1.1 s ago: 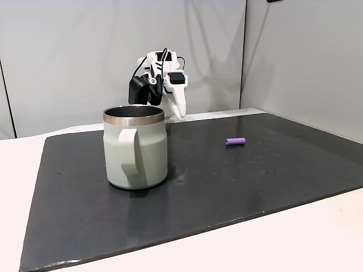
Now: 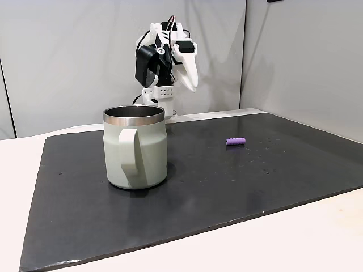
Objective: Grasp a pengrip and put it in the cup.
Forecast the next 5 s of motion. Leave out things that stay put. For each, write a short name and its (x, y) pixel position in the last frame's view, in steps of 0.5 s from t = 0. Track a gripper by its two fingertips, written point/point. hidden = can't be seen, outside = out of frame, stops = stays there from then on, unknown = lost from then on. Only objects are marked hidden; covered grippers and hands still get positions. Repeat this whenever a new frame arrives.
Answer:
purple pen grip: (235, 141) (235, 141) (235, 141) (235, 141) (235, 141) (235, 141) (231, 117) (225, 78) (195, 55) (142, 67) (123, 86)
white robot gripper: (195, 91)/(192, 90) (217, 93)/(215, 91) (235, 118)/(233, 116) (240, 133)/(232, 128) (242, 144)/(232, 136) (237, 146)/(231, 139) (231, 121)/(227, 117) (224, 80)/(220, 78) (193, 56)/(190, 54) (138, 68)/(140, 66) (118, 87)/(121, 84)

